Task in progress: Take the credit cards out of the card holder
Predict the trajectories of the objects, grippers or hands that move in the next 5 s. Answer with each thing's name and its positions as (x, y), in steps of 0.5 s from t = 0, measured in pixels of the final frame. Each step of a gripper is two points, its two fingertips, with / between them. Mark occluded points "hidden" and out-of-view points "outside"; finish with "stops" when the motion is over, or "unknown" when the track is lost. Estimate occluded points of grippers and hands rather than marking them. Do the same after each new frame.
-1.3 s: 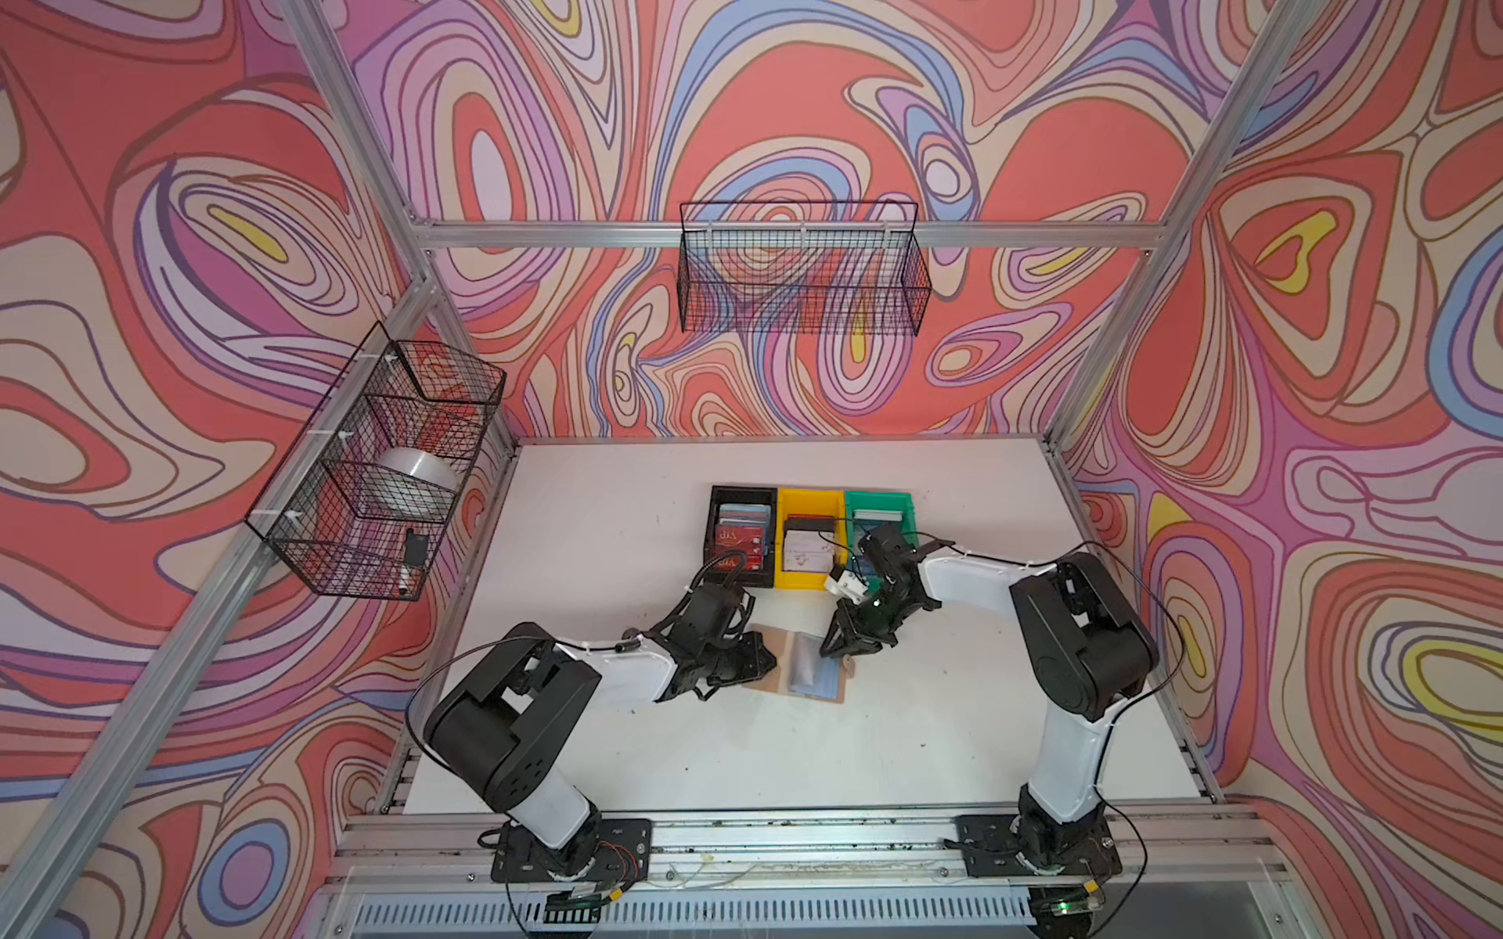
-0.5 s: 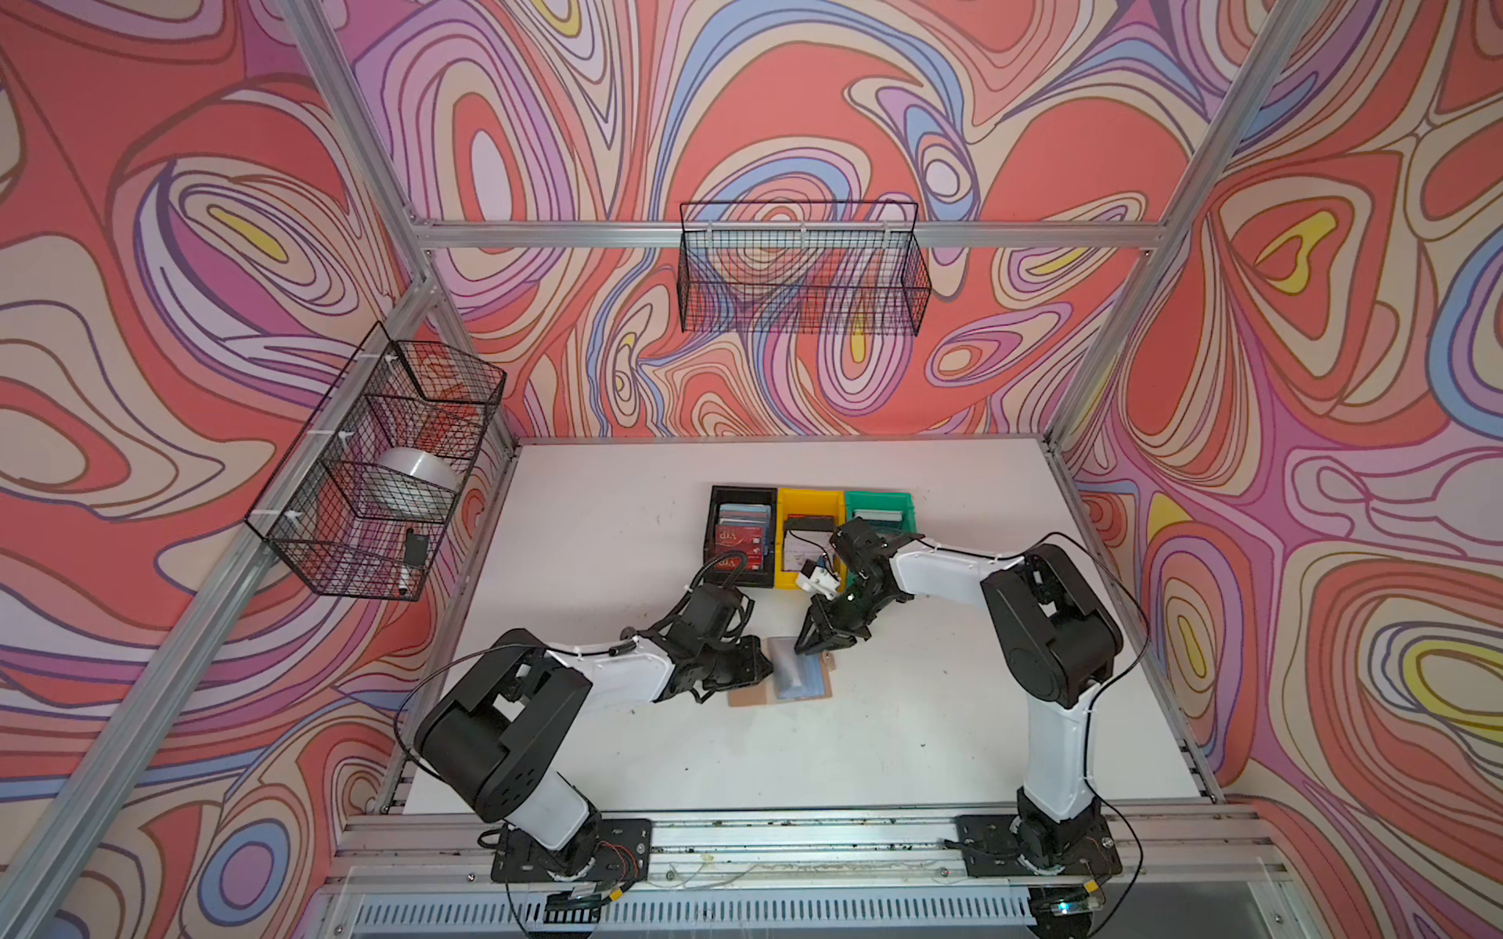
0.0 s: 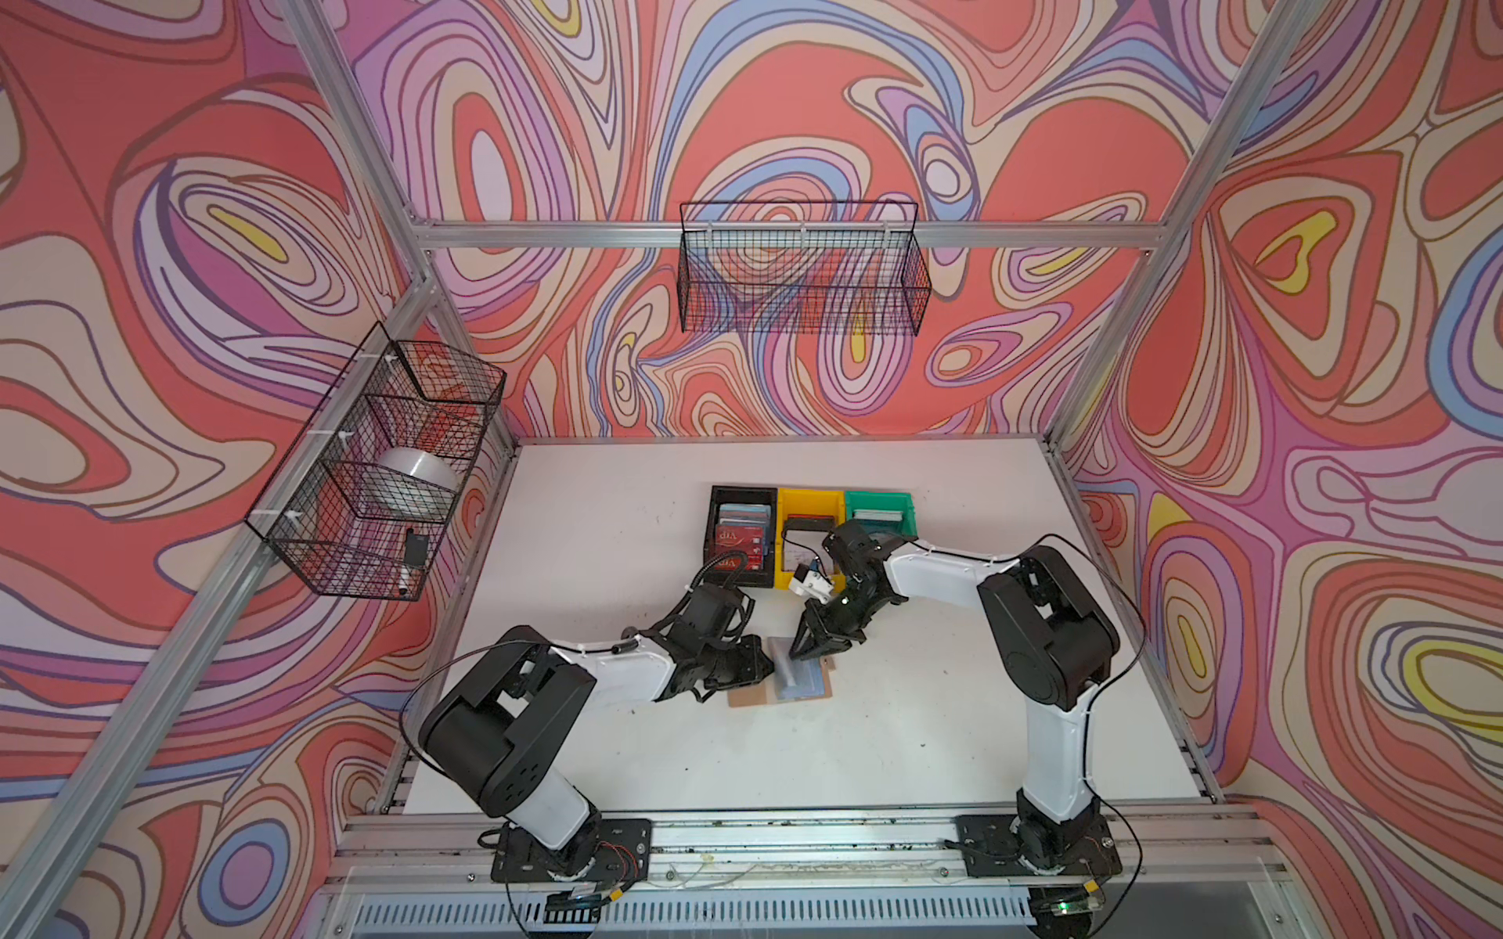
robot's left gripper: (769, 669)/(773, 668) (760, 669)/(765, 668) (740, 660)/(746, 659) (723, 661)/(728, 660) (729, 661)/(735, 659) (744, 662)/(749, 661) stops
robot's right gripper: (791, 656)/(800, 658) (780, 657)/(788, 658) (758, 659)/(765, 660) (743, 683)/(752, 683) (742, 682)/(756, 682) (774, 651)/(790, 650) (781, 659)/(798, 658) stops

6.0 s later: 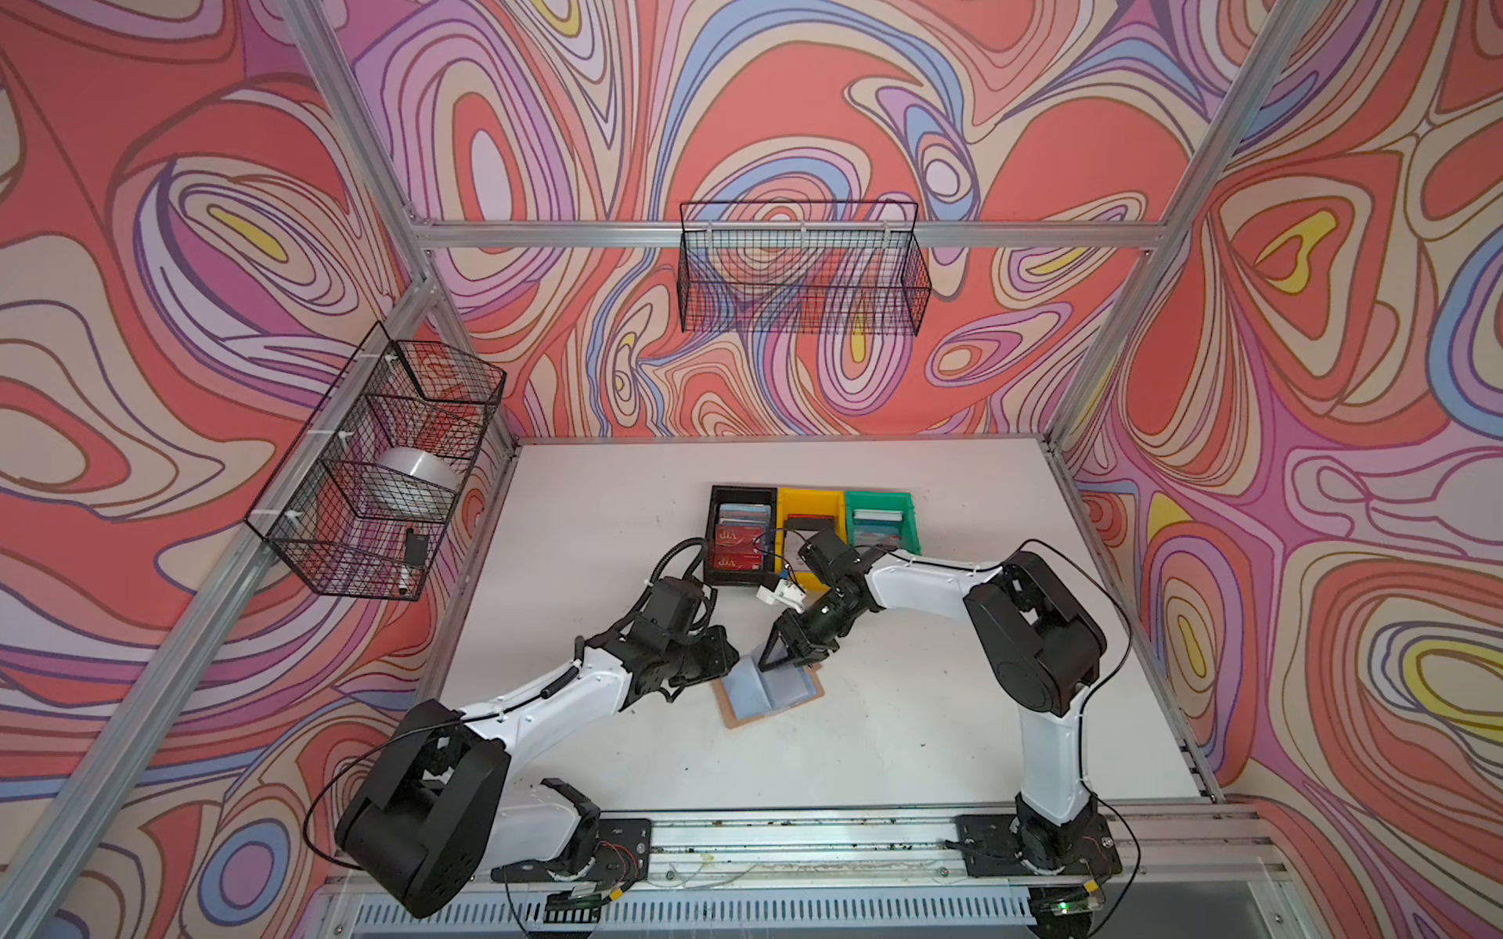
robot's left gripper: (732, 658)/(737, 656) (714, 650)/(719, 648) (728, 646)/(732, 644) (733, 656)/(736, 655) (745, 664)/(749, 662) (755, 665)/(760, 662) (773, 670)/(782, 667) (779, 665)/(786, 662) stops
robot's right gripper: (761, 669)/(774, 670) (737, 682)/(746, 684) (740, 690)/(749, 693) (745, 690)/(754, 693) (761, 669)/(770, 672) (792, 662)/(804, 664) (794, 667)/(806, 669) (793, 668)/(805, 670) (792, 668)/(804, 671) (794, 667)/(805, 670) (804, 662)/(817, 665)

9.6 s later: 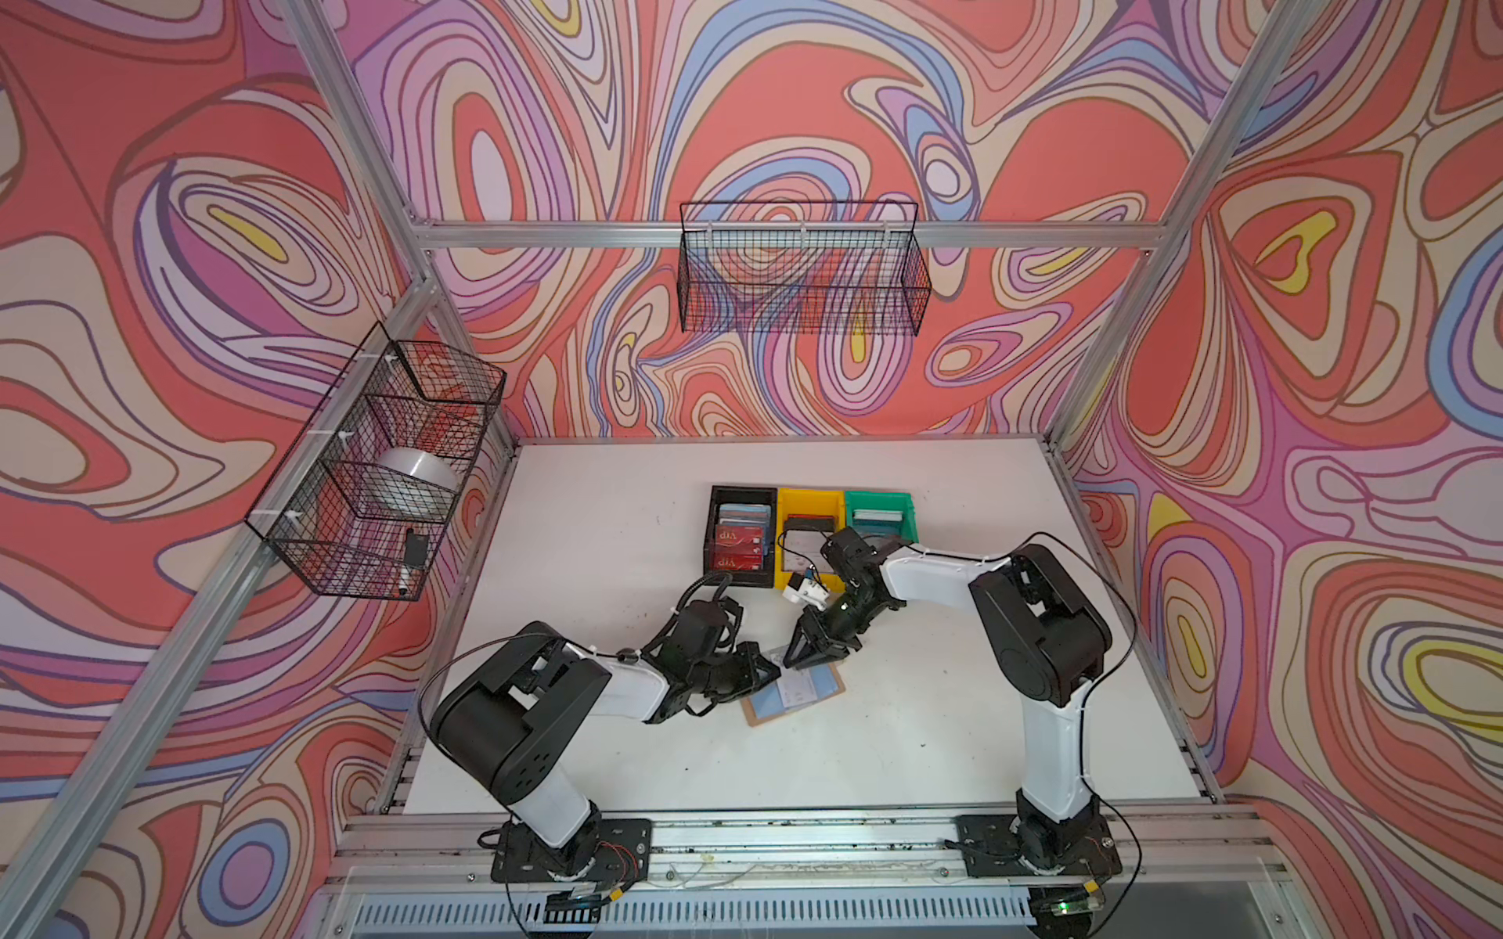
pale pink credit card: (796, 685) (795, 685) (791, 685) (780, 683) (763, 683) (768, 643) (766, 622) stops
robot's left gripper: (777, 676)/(778, 675) (776, 677)/(777, 677) (775, 679)/(775, 679) (764, 683)/(764, 683) (747, 681)/(747, 681) (755, 639)/(755, 639) (748, 621)/(748, 621) stops
robot's right gripper: (787, 664)/(797, 666) (788, 664)/(798, 666) (789, 664)/(800, 666) (791, 663)/(802, 665) (791, 663)/(801, 665) (792, 638)/(800, 641) (793, 623)/(797, 628) (787, 609)/(789, 615) (782, 597)/(783, 604) stops

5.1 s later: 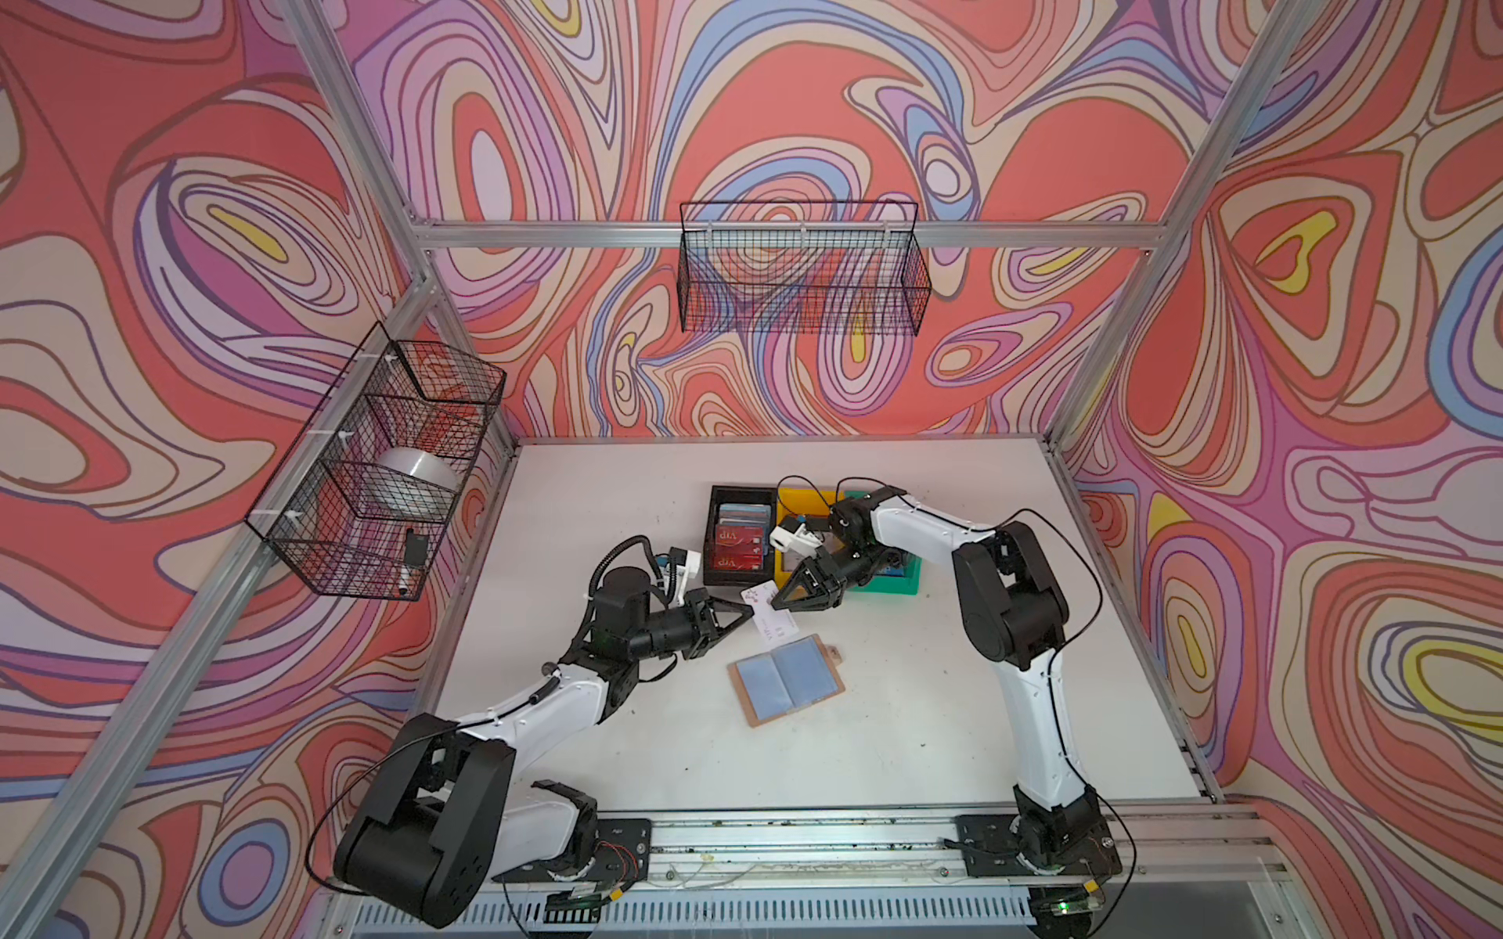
pale pink credit card: (768, 613) (769, 614) (770, 615) (780, 592) (831, 563) (830, 547) (818, 548) stops
robot's right gripper: (774, 606)/(774, 610) (774, 615)/(774, 616) (775, 617)/(775, 617) (783, 591)/(783, 591) (835, 568)/(835, 567) (839, 539)/(839, 538) (827, 542)/(827, 542) (820, 540)/(820, 540) (818, 550)/(818, 550) stops

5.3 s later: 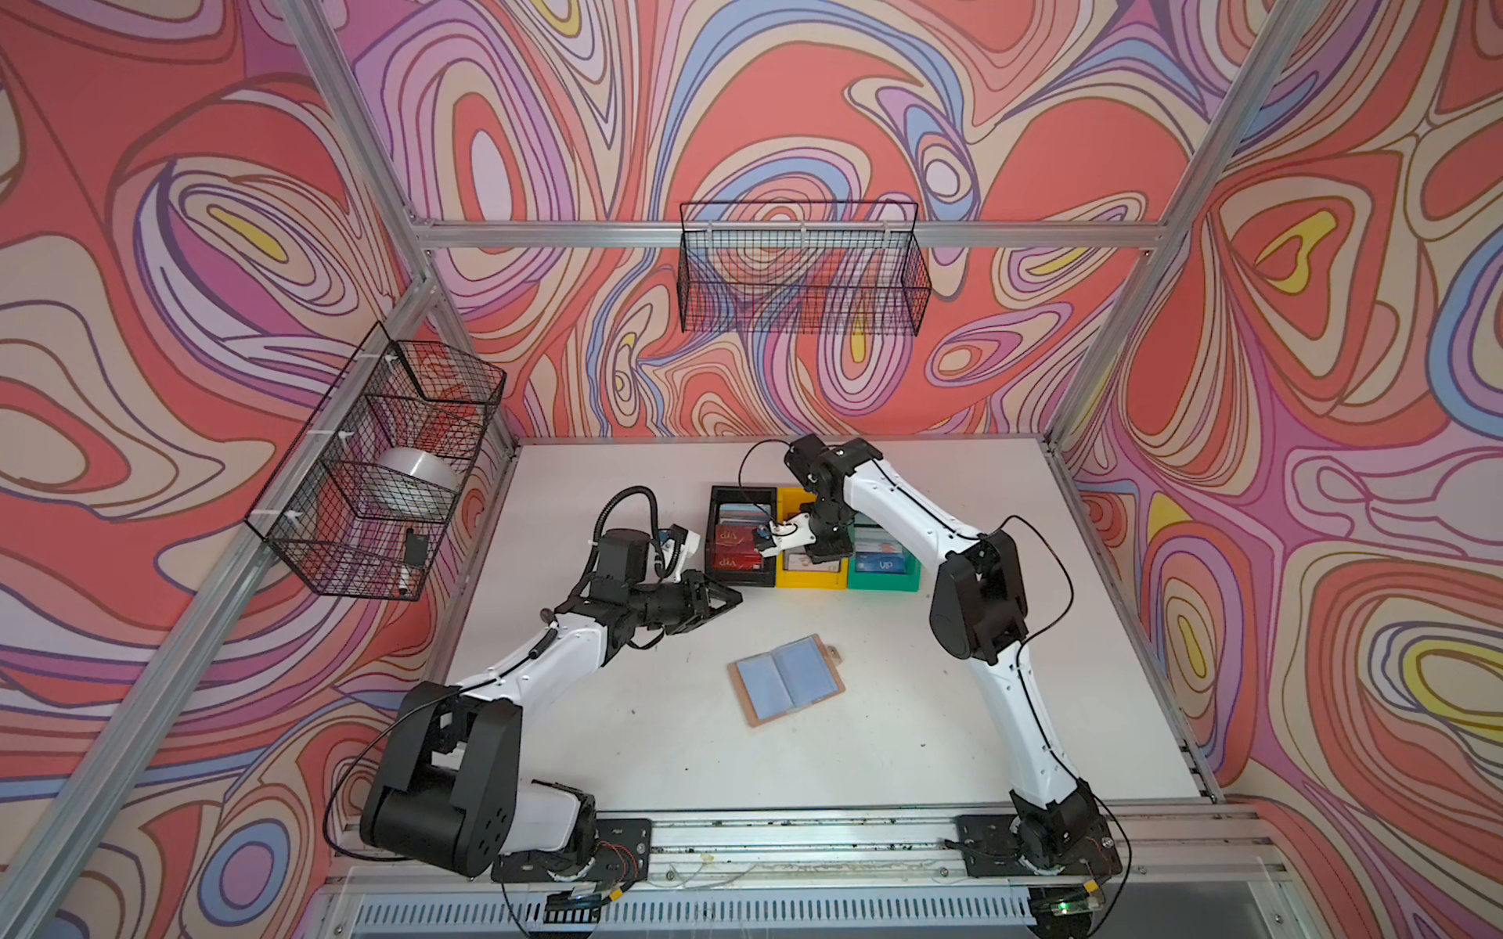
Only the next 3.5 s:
robot's left gripper: (736, 602)/(741, 598) (735, 605)/(740, 601) (734, 598)/(739, 595) (719, 558)/(727, 556) (636, 523)/(684, 518) (562, 564)/(622, 556) (573, 592)/(628, 587) (571, 566)/(626, 560)
robot's right gripper: (818, 562)/(816, 555) (811, 551)/(808, 540) (804, 502)/(806, 486) (867, 542)/(912, 505) (959, 511)/(1019, 512) (948, 554)/(1001, 556) (945, 546)/(998, 548) (944, 543)/(996, 544)

